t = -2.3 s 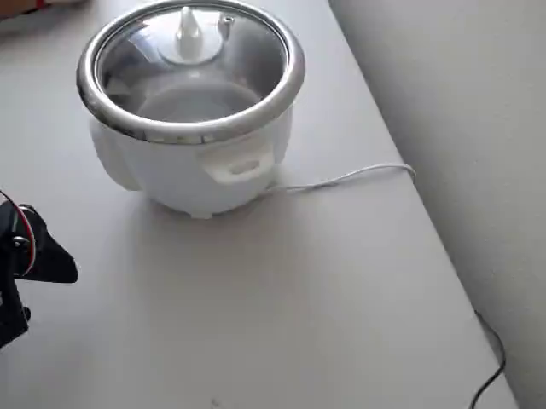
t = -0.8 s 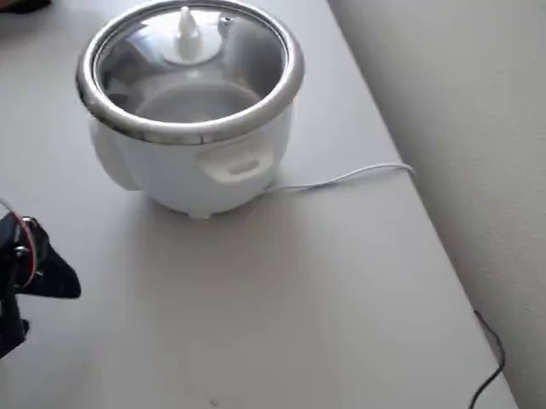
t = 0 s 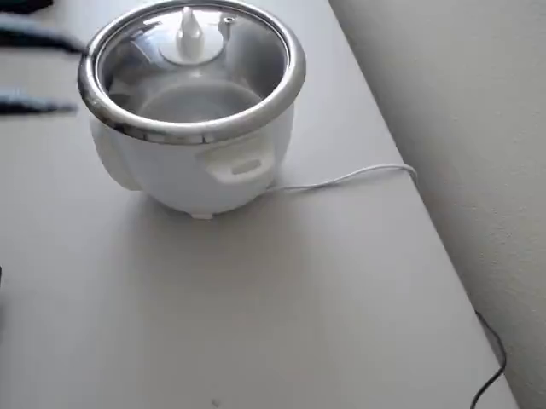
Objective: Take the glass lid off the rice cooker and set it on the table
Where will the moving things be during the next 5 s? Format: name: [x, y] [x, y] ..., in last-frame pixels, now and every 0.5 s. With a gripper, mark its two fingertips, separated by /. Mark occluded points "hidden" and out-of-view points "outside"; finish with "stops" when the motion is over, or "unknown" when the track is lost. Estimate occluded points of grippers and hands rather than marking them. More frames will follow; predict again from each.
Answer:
glass lid with white knob: [191, 62] [191, 62] [191, 62] [191, 62] [191, 63] [191, 63] [178, 61] [145, 55] [112, 49] [113, 115] [135, 231]
black robot gripper: [77, 108]/[89, 52] [129, 74]/[141, 30] [169, 47]/[180, 14] [159, 49]/[169, 22] [170, 45]/[180, 22] [182, 40]/[191, 23] [189, 38]/[197, 23] outside outside outside outside

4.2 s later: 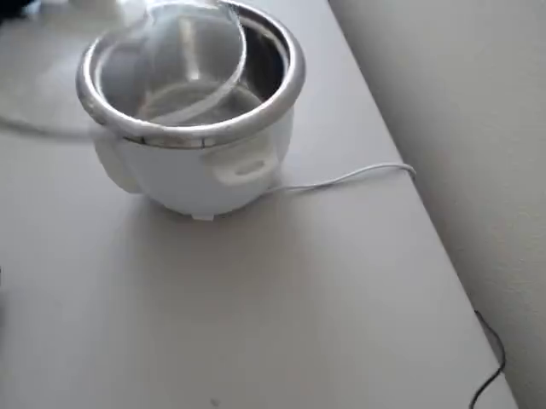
glass lid with white knob: [99, 46] [122, 161] [144, 277] [165, 341] [182, 330] [191, 333] [198, 335] stops
black robot gripper: outside outside outside [167, 308]/[179, 304] [184, 310]/[197, 306] [191, 317]/[203, 313] [194, 319]/[211, 311] [194, 315]/[220, 297] [193, 310]/[229, 282] [136, 269]/[154, 254] [90, 241]/[93, 236]

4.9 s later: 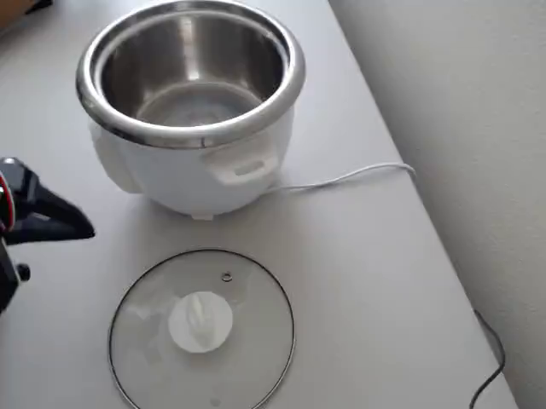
black robot gripper: [90, 237]/[94, 232] [87, 256]/[90, 251] [84, 275]/[87, 269] [81, 294]/[84, 288] stops

